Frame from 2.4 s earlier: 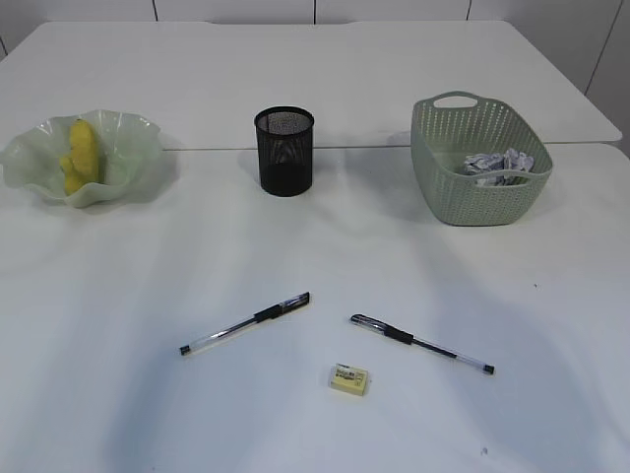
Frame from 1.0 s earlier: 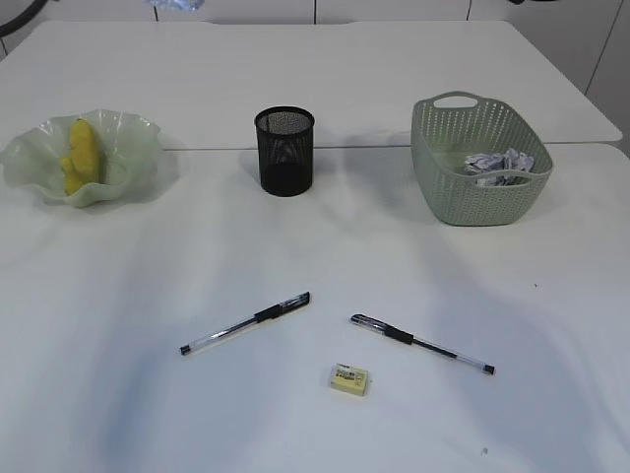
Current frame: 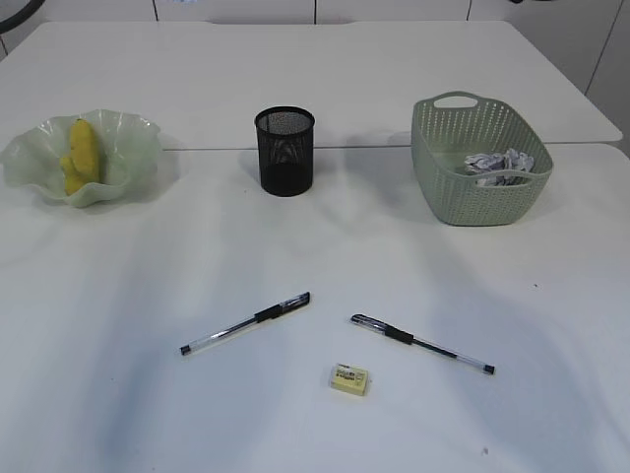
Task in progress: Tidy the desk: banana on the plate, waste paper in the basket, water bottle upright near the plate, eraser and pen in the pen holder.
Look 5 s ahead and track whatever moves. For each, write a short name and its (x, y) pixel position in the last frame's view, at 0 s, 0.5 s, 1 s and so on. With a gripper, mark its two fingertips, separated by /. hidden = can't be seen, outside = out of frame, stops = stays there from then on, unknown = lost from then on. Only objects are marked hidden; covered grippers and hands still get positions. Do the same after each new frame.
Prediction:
clear water bottle with green label: (181, 0) (157, 3) (132, 5) (107, 8) (124, 53) (122, 100) (108, 142) (107, 185) (112, 202) stops
robot's left gripper: outside outside outside outside (148, 71)/(157, 82) (136, 130)/(147, 142) (118, 163)/(131, 175) (123, 199)/(134, 211) (128, 216)/(139, 229) stops

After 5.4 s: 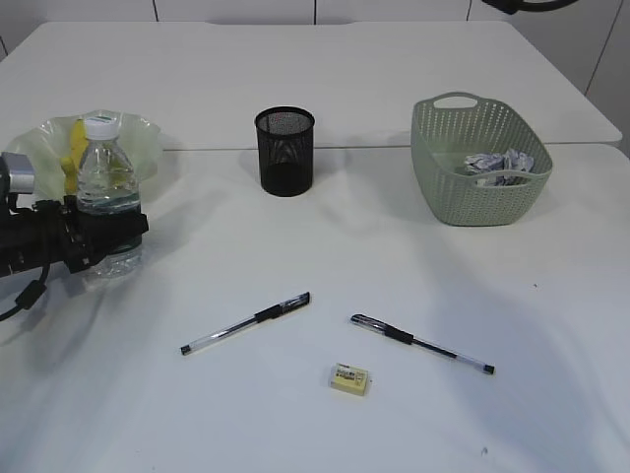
clear water bottle with green label: (108, 200) (128, 198) (144, 196) (147, 196) (147, 196) (146, 196) (142, 199) stops
robot's left gripper: (128, 218)/(138, 230) (132, 213)/(142, 226) (163, 213)/(173, 228) (164, 212)/(174, 228) (164, 212)/(175, 228) (164, 212)/(175, 229) (165, 216)/(176, 234) (165, 217)/(176, 235) (164, 223)/(177, 244) stops

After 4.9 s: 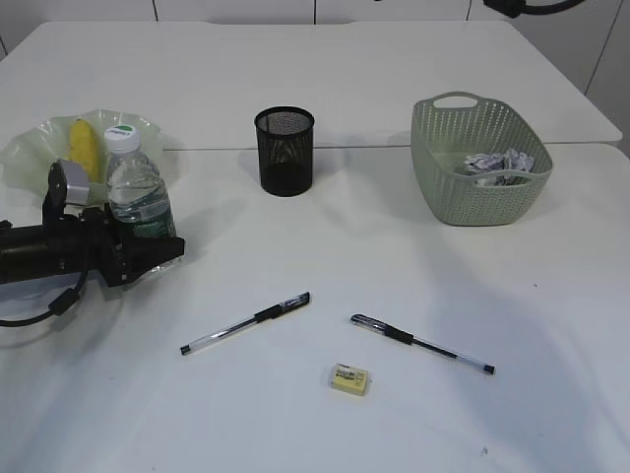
robot's left gripper: (163, 225)/(177, 246) (163, 226)/(177, 246) (159, 212)/(173, 231) (158, 208)/(173, 225) (155, 195)/(170, 211) (155, 194)/(170, 211) (155, 194)/(170, 211) (155, 194)/(170, 211) (155, 194)/(170, 210) stops

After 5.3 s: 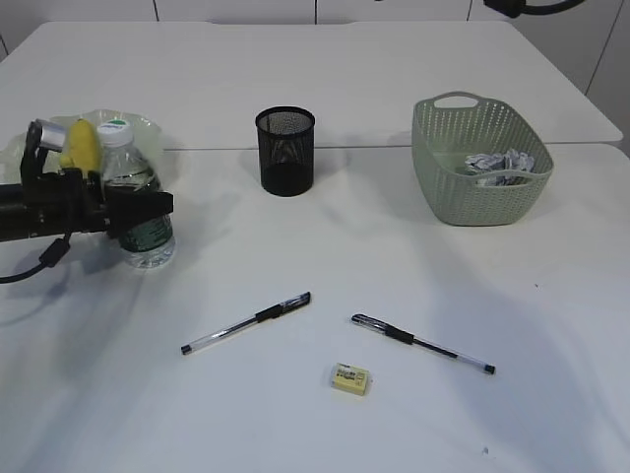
robot's left gripper: (148, 192)/(163, 201) (145, 192)/(163, 197) (138, 186)/(156, 190) (118, 187)/(137, 189) (102, 188)/(122, 190) (49, 174)/(72, 175) (3, 110)/(28, 114) outside outside outside outside

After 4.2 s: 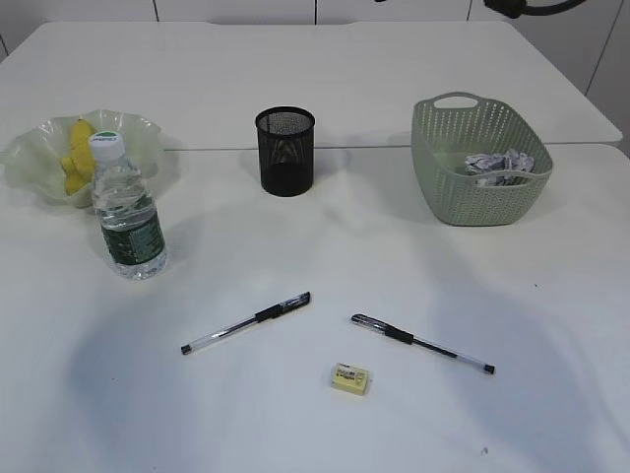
robot's right gripper: outside outside outside outside outside outside outside outside outside (378, 22)/(411, 29) (398, 80)/(433, 83)

